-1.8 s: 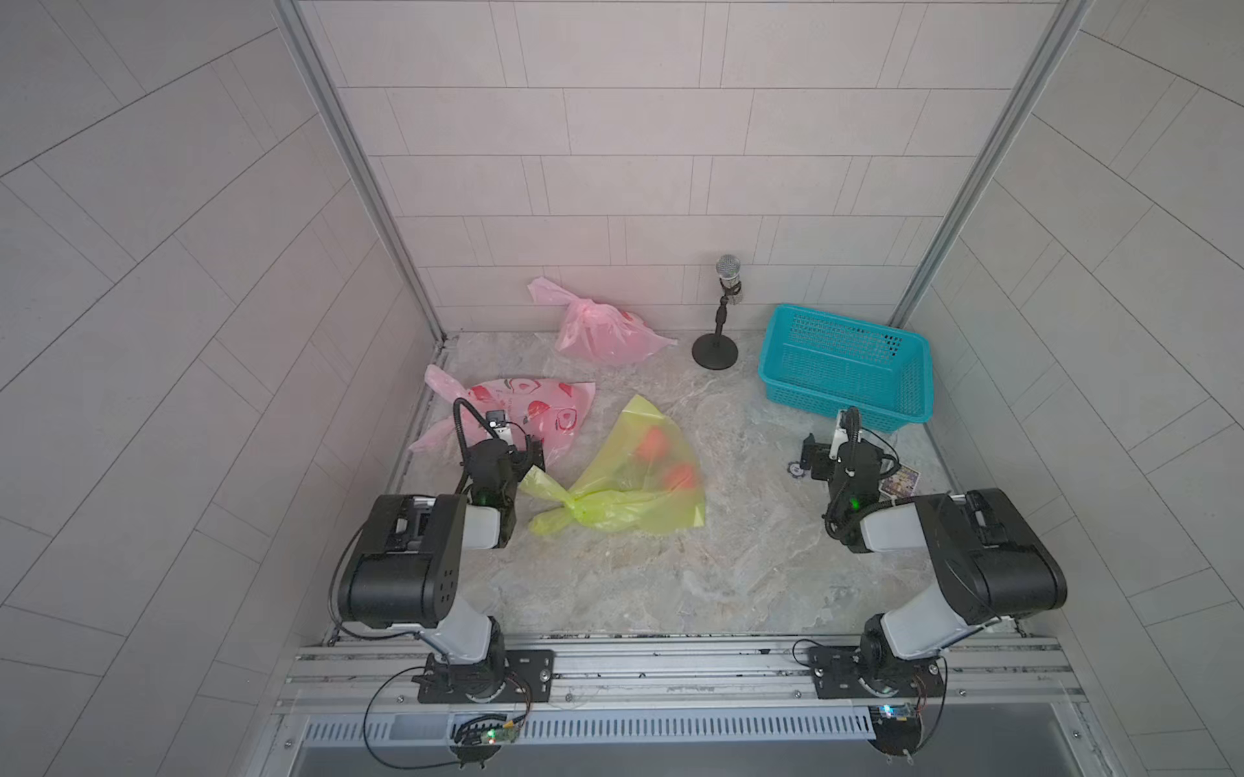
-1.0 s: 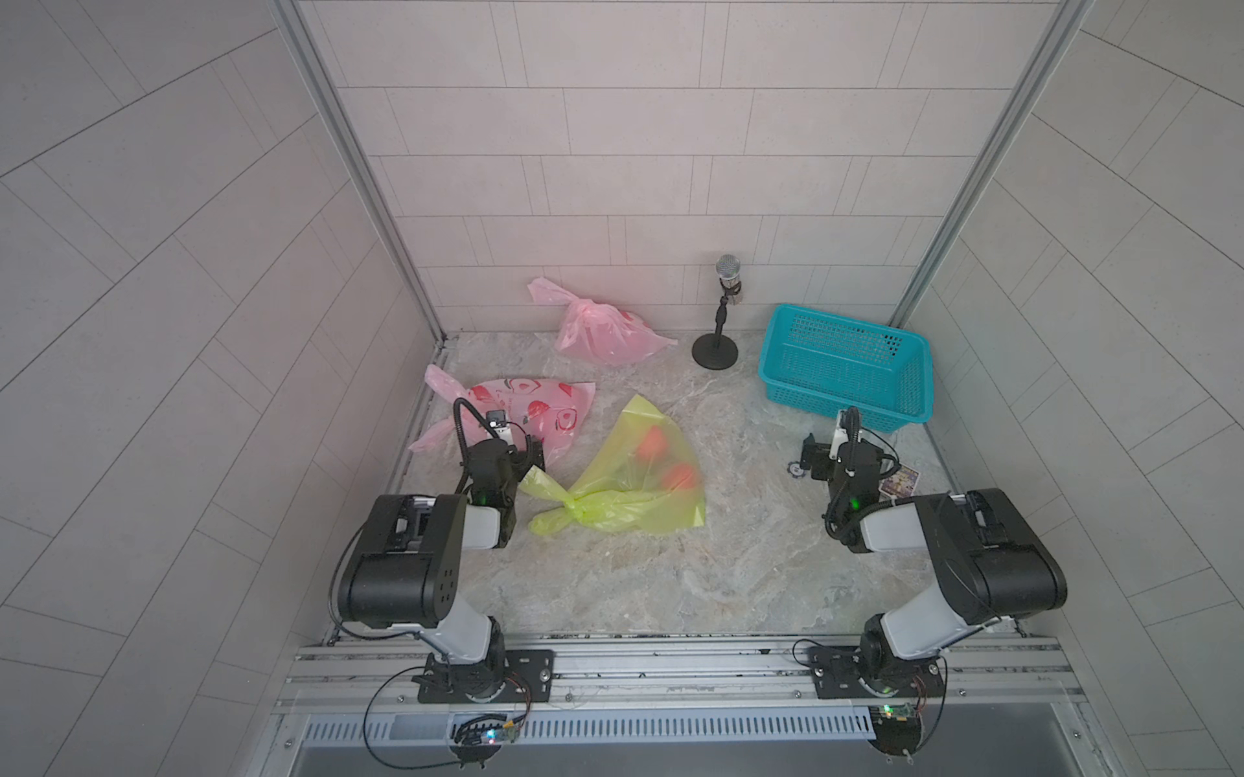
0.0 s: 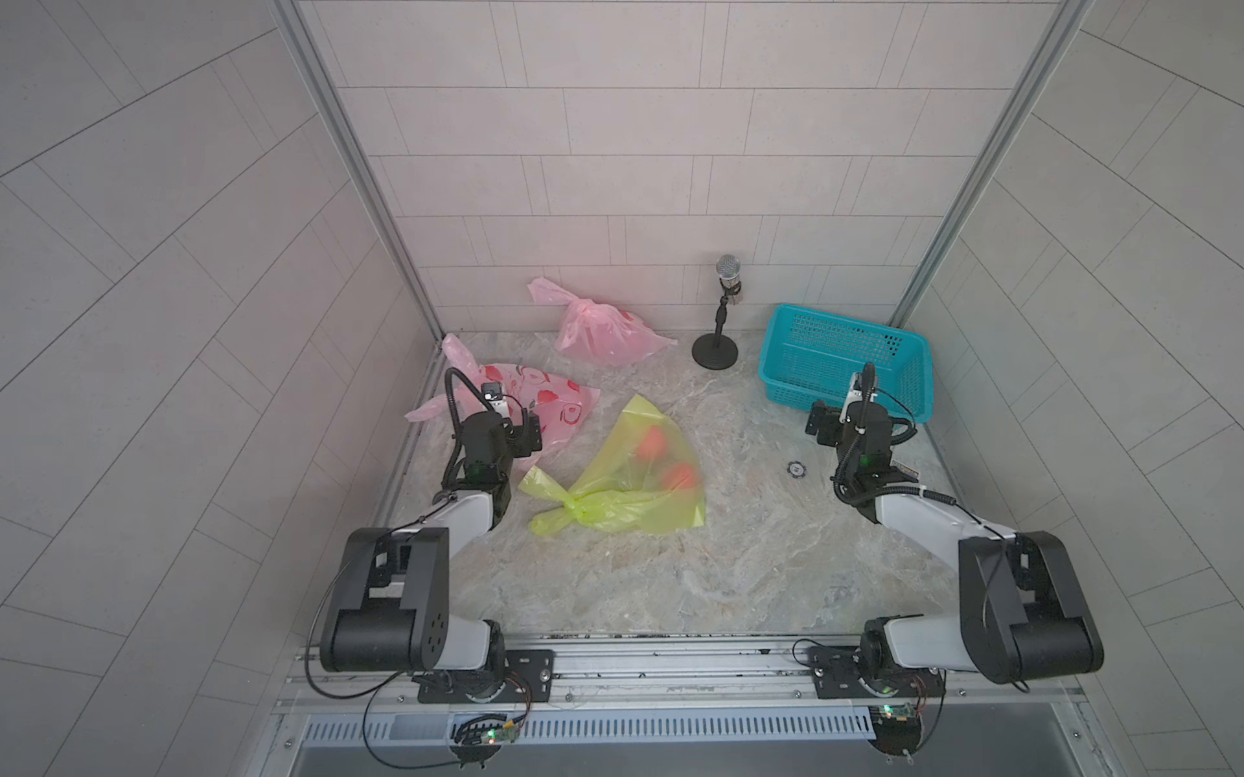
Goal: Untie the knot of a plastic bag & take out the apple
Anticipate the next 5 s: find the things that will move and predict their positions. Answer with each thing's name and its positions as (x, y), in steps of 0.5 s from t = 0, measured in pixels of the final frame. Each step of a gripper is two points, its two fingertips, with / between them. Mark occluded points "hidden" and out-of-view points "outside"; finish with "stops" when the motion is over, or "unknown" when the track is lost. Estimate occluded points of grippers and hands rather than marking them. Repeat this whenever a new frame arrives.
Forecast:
yellow plastic bag: (632, 480) (632, 480) (632, 480) (632, 480) (632, 480) (647, 475) (673, 471) (689, 465) (688, 458) stops
red apple: (680, 480) (680, 480) (680, 480) hidden hidden hidden (721, 478) (727, 476) (718, 480) (707, 487) (706, 490)
red apple: (651, 445) (651, 445) (651, 445) hidden (655, 439) hidden hidden hidden hidden hidden (711, 455)
left gripper: (531, 418)/(538, 420) (526, 406)/(537, 409) (518, 413)/(534, 415) (518, 441)/(536, 441) (539, 443)/(555, 447) (589, 423)/(600, 436) (632, 415)/(640, 431) (630, 419)/(634, 428) (650, 432)/(654, 443) (665, 440)/(668, 450) (659, 443)/(661, 447)
right gripper: (809, 410)/(820, 404) (750, 431)/(764, 421) (674, 468)/(691, 454) (599, 510)/(616, 492) (592, 508)/(602, 497) (620, 480)/(625, 474) (656, 457)/(660, 453) (671, 447)/(673, 443) (671, 436)/(673, 432) (674, 433)/(675, 428) (692, 425)/(695, 418)

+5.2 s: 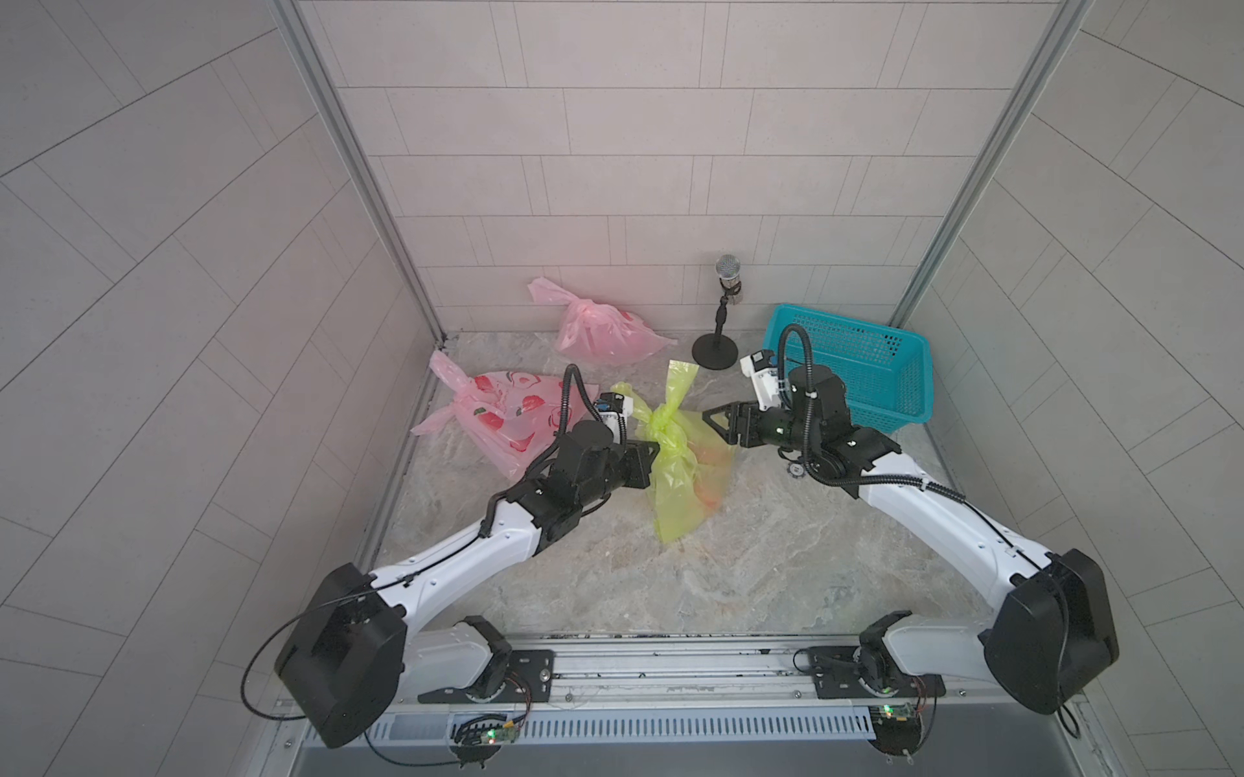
left gripper: (657, 445)/(659, 449) (663, 443)/(665, 447) (657, 445)/(659, 449) (626, 441)/(628, 445) (621, 449)/(623, 453) (637, 446)/(639, 450) (640, 445)/(642, 449) (630, 434)/(632, 438) (653, 417)/(653, 424) (679, 454)/(681, 465) (706, 446)/(711, 460)
right gripper: (702, 418)/(706, 410) (671, 443)/(674, 435) (692, 431)/(694, 427) (723, 435)/(725, 431) (730, 443)/(733, 436) (690, 445)/(699, 434) (713, 446)/(718, 441) (743, 450)/(745, 446) stops

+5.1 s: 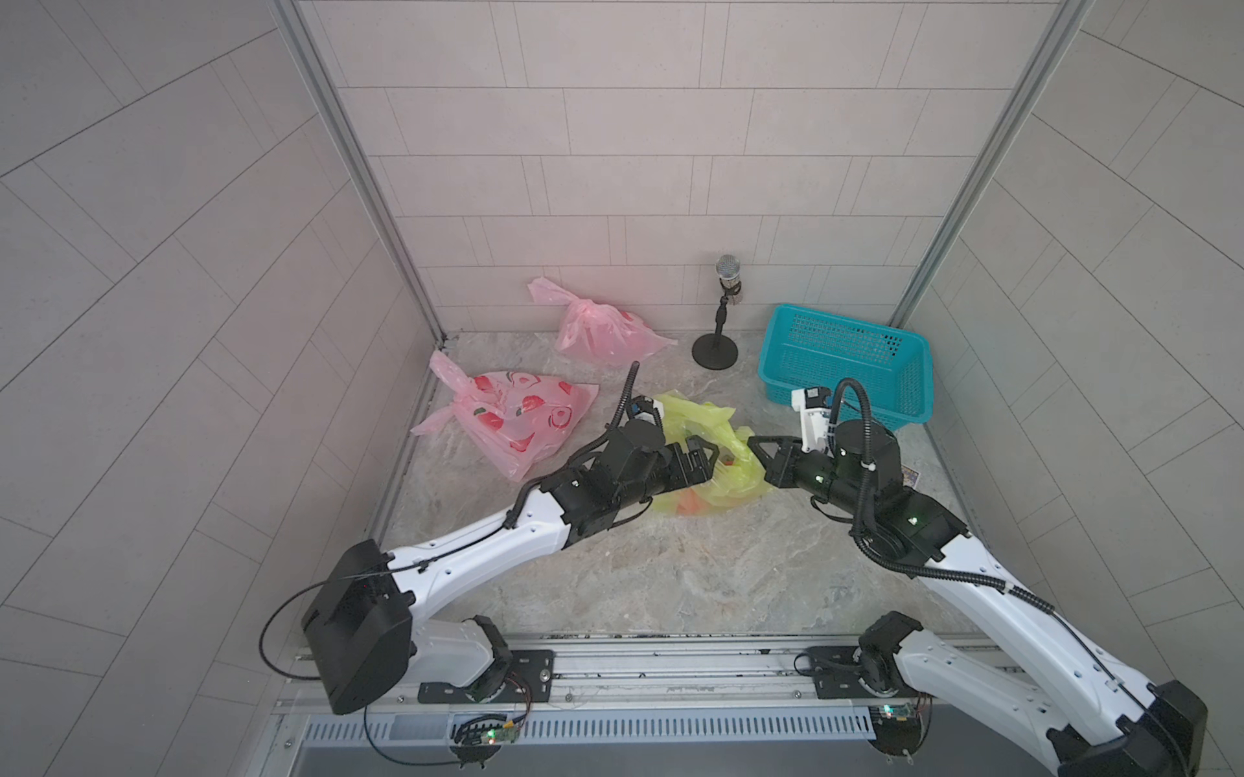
yellow plastic bag: (702, 456) (705, 450) (702, 441) (697, 440) (702, 455) (702, 455) (694, 453) (686, 464) (679, 477) stops
red apple: (690, 497) (684, 484) (672, 473) (663, 471) (671, 478) (676, 481) (692, 485) (702, 491) (702, 499) (705, 494) (704, 488)
left gripper: (711, 441)/(717, 456) (683, 447)/(687, 456) (668, 444)/(670, 449) (671, 437)/(673, 441) (672, 444)/(674, 448) (672, 438)/(674, 443) (638, 436)/(640, 440) (589, 449)/(591, 453) (589, 472)/(591, 477) (605, 454)/(609, 465) (636, 436)/(644, 447)
right gripper: (746, 443)/(748, 439) (757, 456)/(759, 452) (766, 455)/(769, 449) (744, 440)/(749, 432) (694, 436)/(701, 428) (708, 433)/(711, 425) (741, 434)/(743, 431) (781, 441)/(783, 437) (768, 452)/(770, 447) (749, 438)/(757, 422) (710, 447)/(720, 430)

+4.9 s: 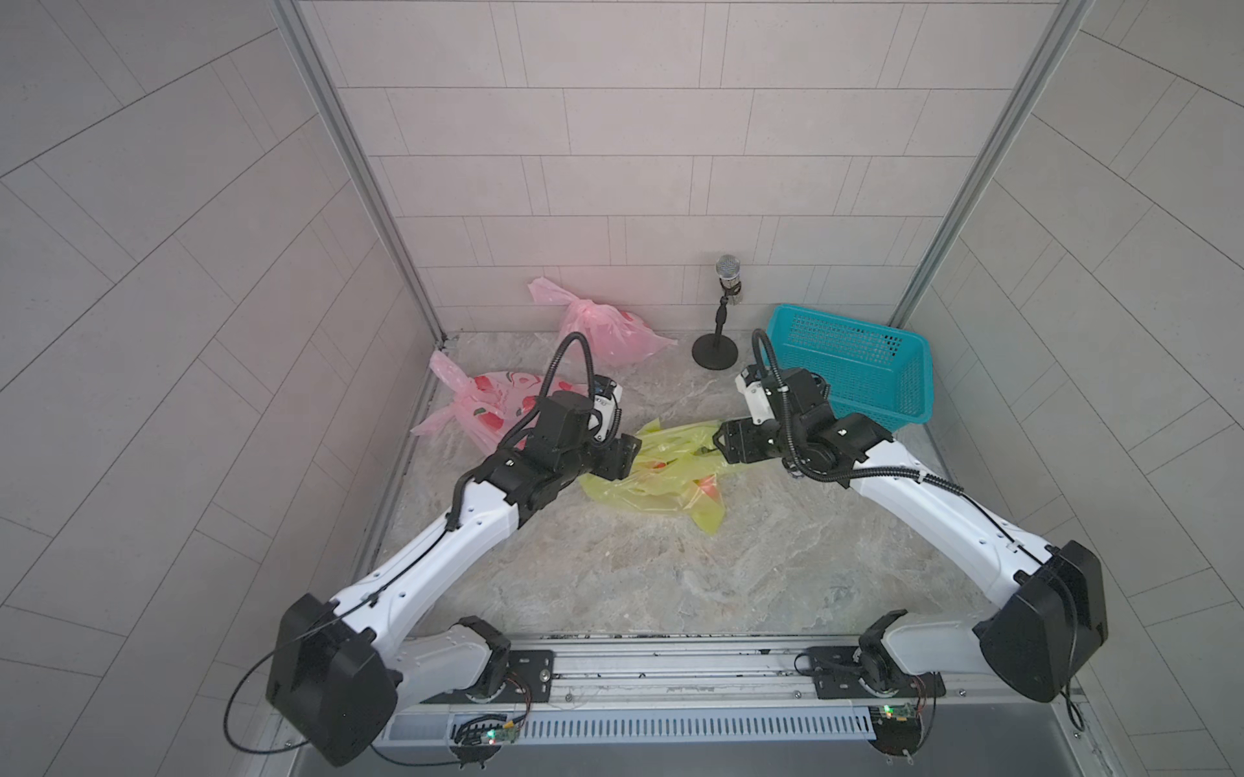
yellow plastic bag: (674, 470) (674, 470) (674, 469) (669, 461) (668, 462) (685, 484) (688, 481) (691, 472) (699, 480) (702, 490) (704, 491)
left gripper: (632, 435)/(640, 447) (662, 441)/(670, 451) (667, 439)/(673, 445) (643, 416)/(647, 420) (618, 401)/(622, 405) (607, 423)/(611, 427) (614, 436)/(619, 442) (630, 432)/(638, 447) (674, 484)/(676, 499) (659, 548)/(661, 552) (656, 547)/(657, 553)
right gripper: (713, 443)/(723, 425) (689, 473)/(700, 459) (674, 490)/(684, 479) (688, 495)/(695, 489) (719, 506)/(723, 502) (755, 529)/(759, 525) (745, 517)/(750, 507) (734, 502)/(744, 483) (722, 471)/(732, 455) (744, 458)/(747, 449) (752, 463)/(755, 454)

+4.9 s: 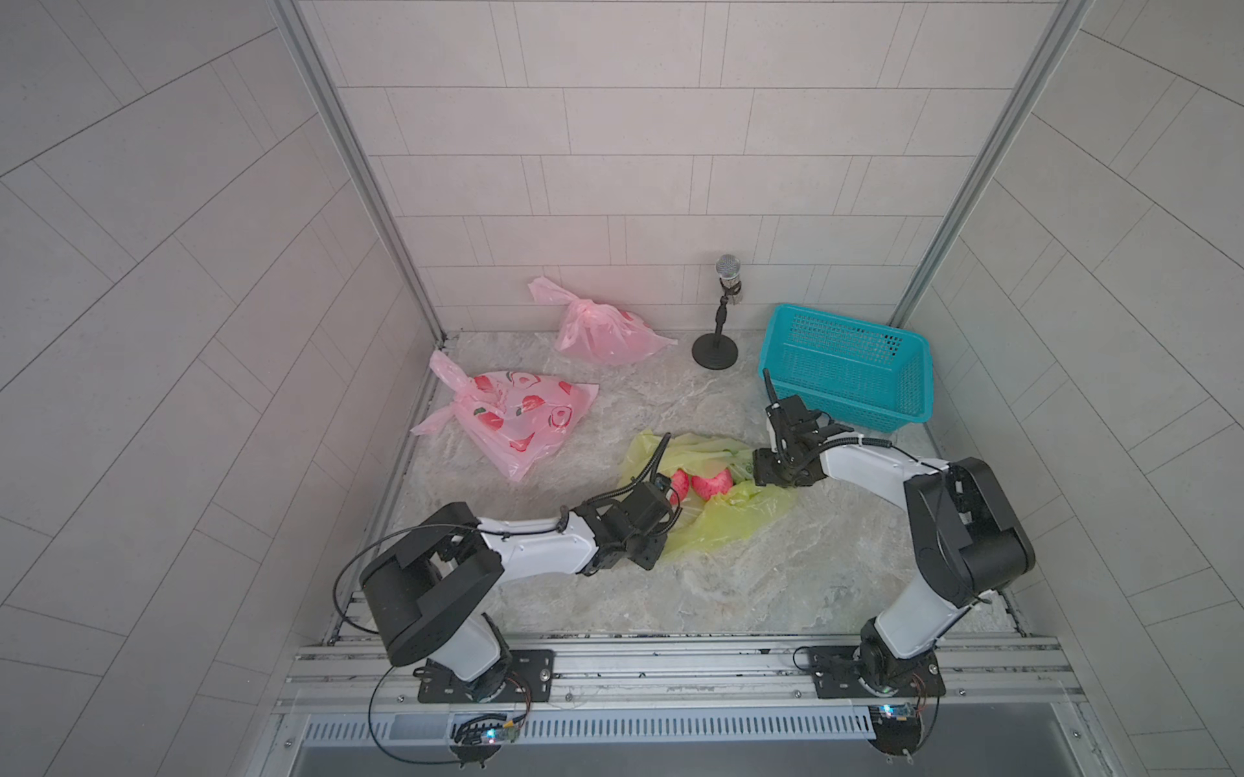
red apple: (713, 482) (711, 478) (711, 480) (710, 483) (707, 486) (707, 486) (707, 486) (698, 464) (737, 406) (790, 360) (793, 364)
left gripper: (655, 550)/(657, 554) (661, 530)/(659, 548) (668, 512)/(666, 530) (658, 494)/(656, 510) (655, 489)/(653, 504) (651, 486)/(649, 500) (649, 486)/(647, 499) (649, 486)/(647, 499) (654, 480)/(652, 496) (662, 467)/(658, 484) (654, 457)/(652, 473)
right gripper: (754, 464)/(756, 456) (741, 455)/(746, 439) (713, 462)/(725, 446) (695, 474)/(702, 456) (690, 488)/(694, 465) (692, 495)/(694, 472) (694, 495)/(696, 472) (685, 477)/(701, 454) (720, 414)/(742, 396) (776, 365)/(789, 344) (778, 368)/(791, 347)

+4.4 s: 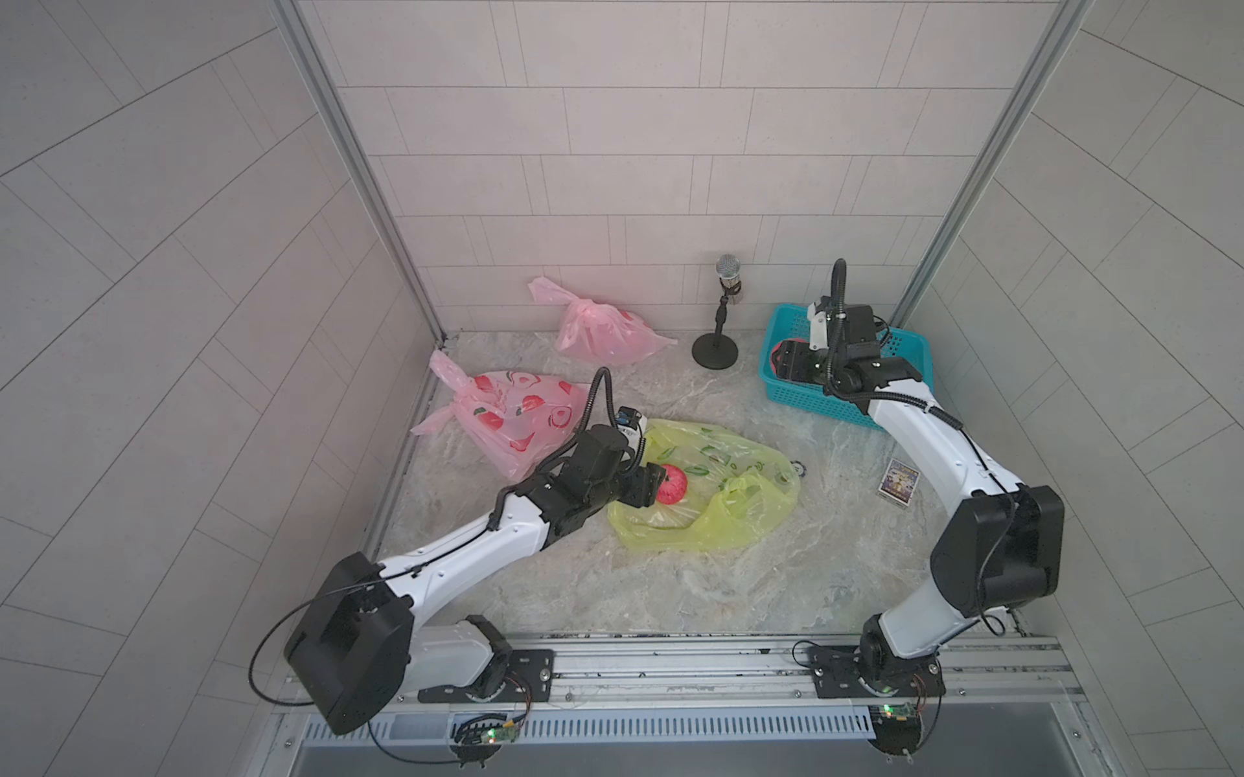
left gripper: (663, 468)/(659, 486) (655, 458)/(653, 474) (648, 449)/(647, 463) (641, 440)/(642, 454) (640, 439)/(641, 453) (638, 441)/(640, 454) (639, 441)/(641, 455) (640, 441)/(641, 455) (640, 447)/(641, 460) (634, 447)/(636, 460) (628, 451)/(630, 465)
right gripper: (776, 365)/(789, 344) (778, 367)/(791, 347) (780, 370)/(792, 350) (781, 371)/(793, 352) (780, 371)/(793, 348) (776, 374)/(788, 351) (777, 367)/(788, 345) (777, 350)/(787, 326) (702, 418)/(711, 400) (651, 501)/(671, 480) (649, 496)/(668, 476)

